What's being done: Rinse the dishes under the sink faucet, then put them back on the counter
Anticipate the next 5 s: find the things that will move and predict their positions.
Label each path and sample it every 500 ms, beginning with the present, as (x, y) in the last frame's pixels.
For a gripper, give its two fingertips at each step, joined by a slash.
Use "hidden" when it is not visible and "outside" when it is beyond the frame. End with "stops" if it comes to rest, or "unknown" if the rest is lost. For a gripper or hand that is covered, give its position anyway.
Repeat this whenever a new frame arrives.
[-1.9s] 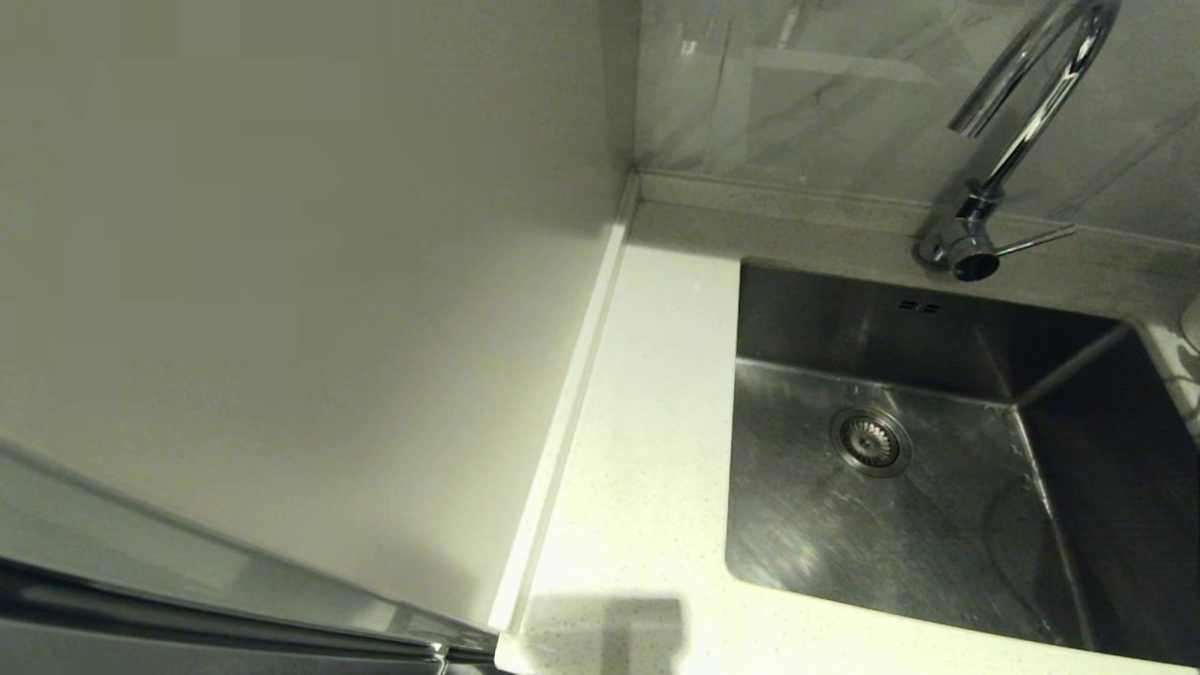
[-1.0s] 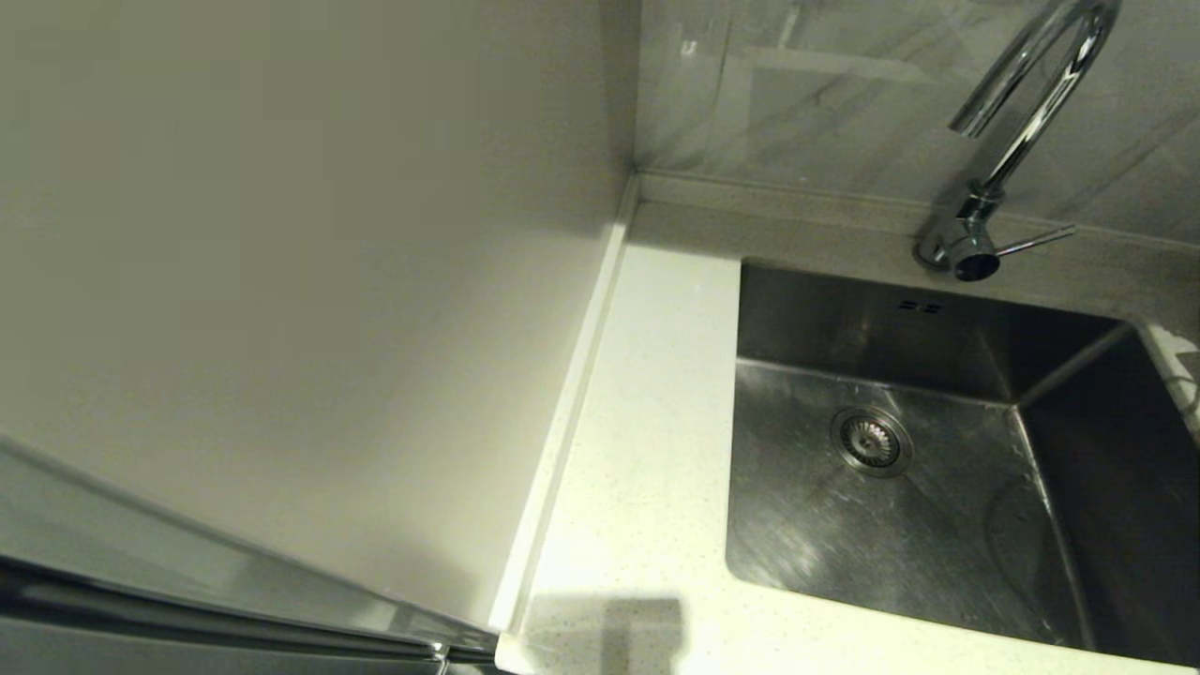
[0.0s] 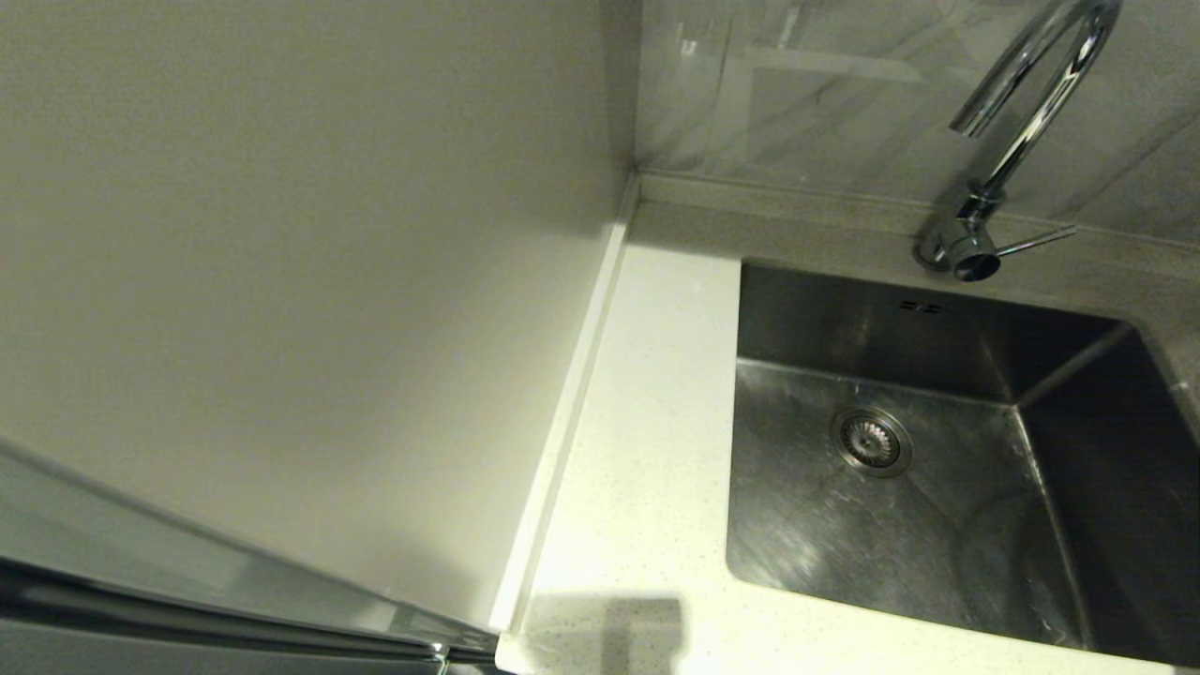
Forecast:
pale green bowl: hidden (1167, 380) (1079, 451) (997, 443) (994, 437) (996, 432) stops
robot's right gripper: outside (1159, 410)/(1161, 410) (1047, 464)/(1048, 463) (969, 458)/(971, 457) (964, 435)/(966, 435) (965, 437)/(998, 424) (990, 417)/(1054, 394) (1160, 367)/outside outside outside outside

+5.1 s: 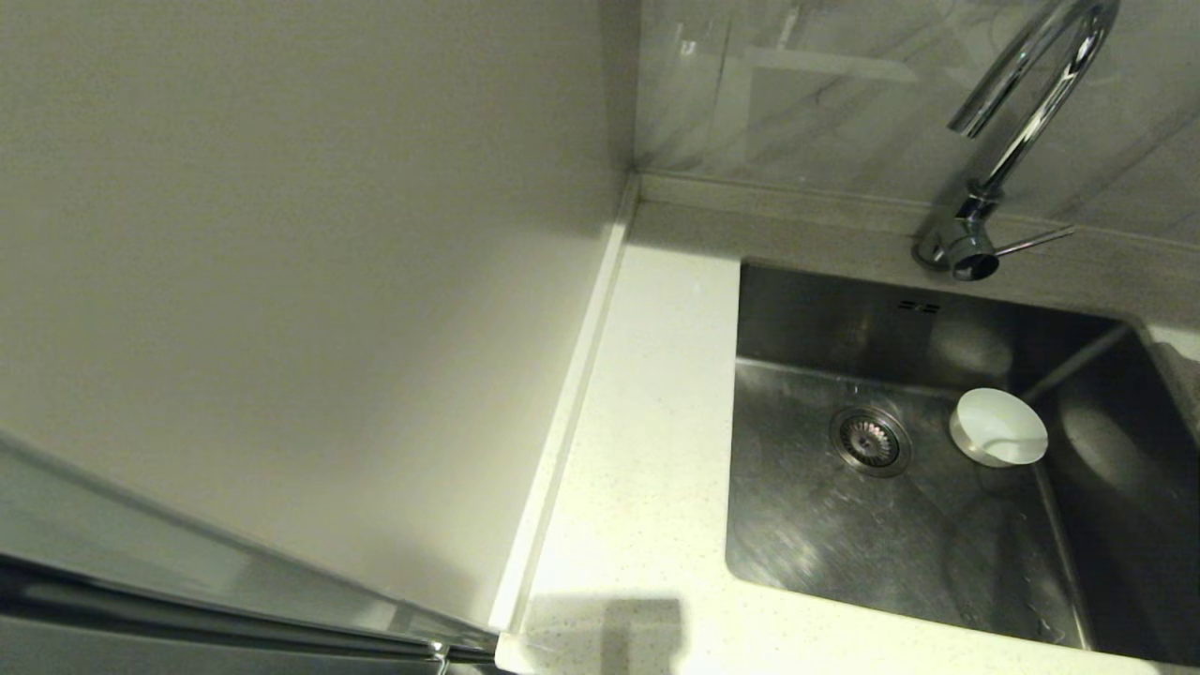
pink bowl: hidden hidden hidden hidden hidden (1086, 480) (1061, 502) (1044, 537) (1037, 519) (1042, 507) (1029, 499)
robot's right gripper: outside outside outside outside (1148, 356)/(1150, 355) (1050, 468)/(1052, 467) (1015, 508)/(1017, 508) (1002, 538)/(1004, 537) (995, 520)/(997, 520) (1001, 512)/(1003, 511) (984, 505)/(986, 505)

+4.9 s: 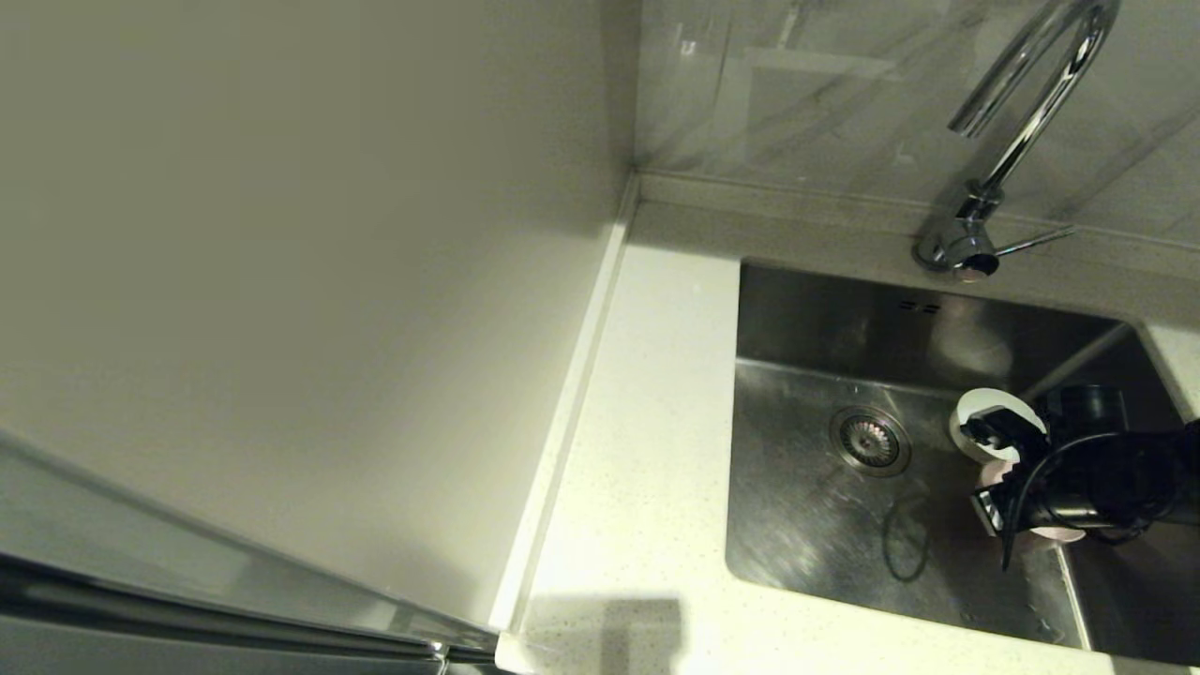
robot's right gripper: (988, 509)/(990, 509) (978, 493)/(979, 492) (966, 494)/(995, 484) (979, 471)/(1040, 452) (1131, 386)/outside outside outside outside outside outside outside

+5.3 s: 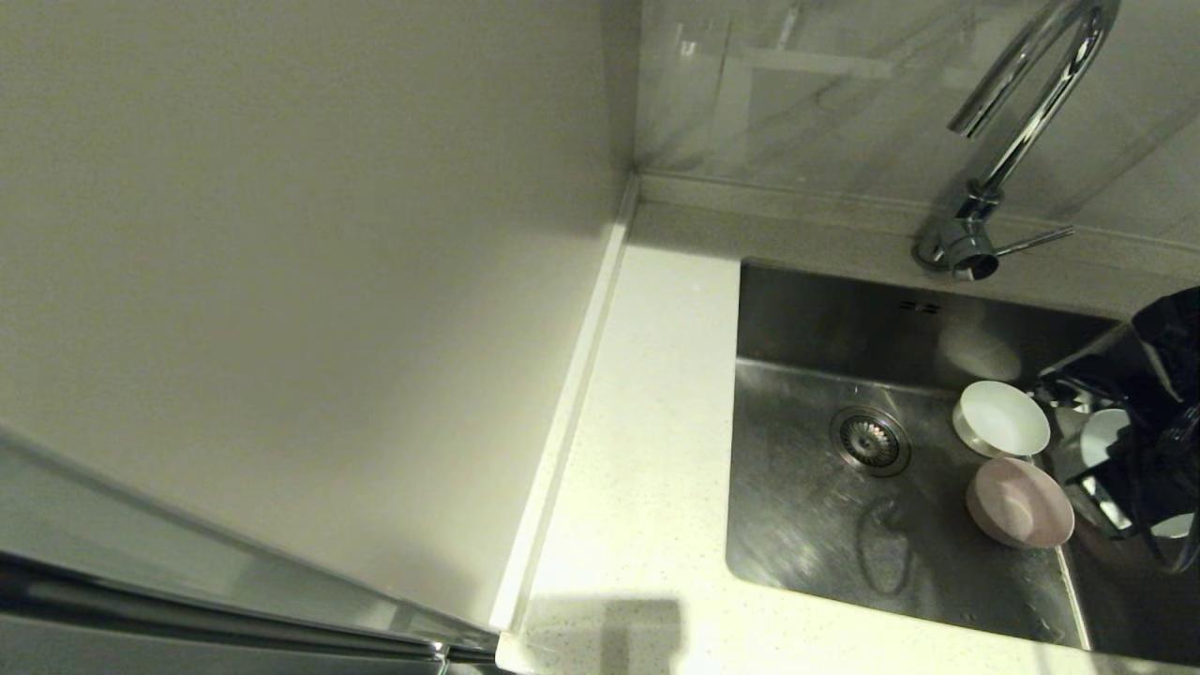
light blue bowl: (1129, 474) (974, 447) (924, 459) (922, 469) (919, 479) stops
robot's right gripper: (1093, 503)/(1095, 502) (928, 460)/(930, 459) (902, 496)/(903, 495) (916, 528)/(917, 527) (902, 540)/(930, 515) (923, 485)/(984, 454) (1127, 312)/outside (1175, 252)/outside outside (1108, 187)/(1111, 187) (1043, 204)/(1045, 204)

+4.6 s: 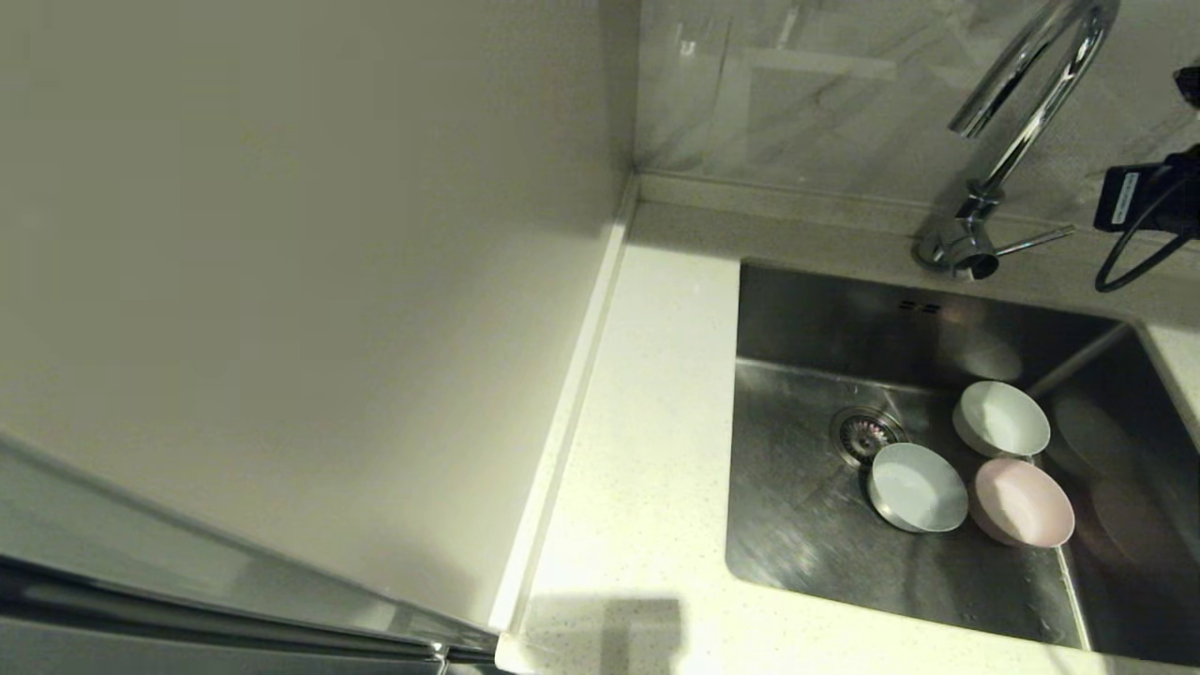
robot's right gripper: (1091, 187)/(1094, 187) (1035, 210)/(1037, 210) (1038, 230)/(1040, 229) (1052, 264)/(1054, 263) (1075, 232)/(1077, 231) (1068, 224)/(1070, 223) (1054, 176)/(1056, 175) (1036, 188)/(1038, 187) (1053, 218)/(1055, 218) (1059, 230)/(1061, 229) (1066, 237)/(1069, 236)

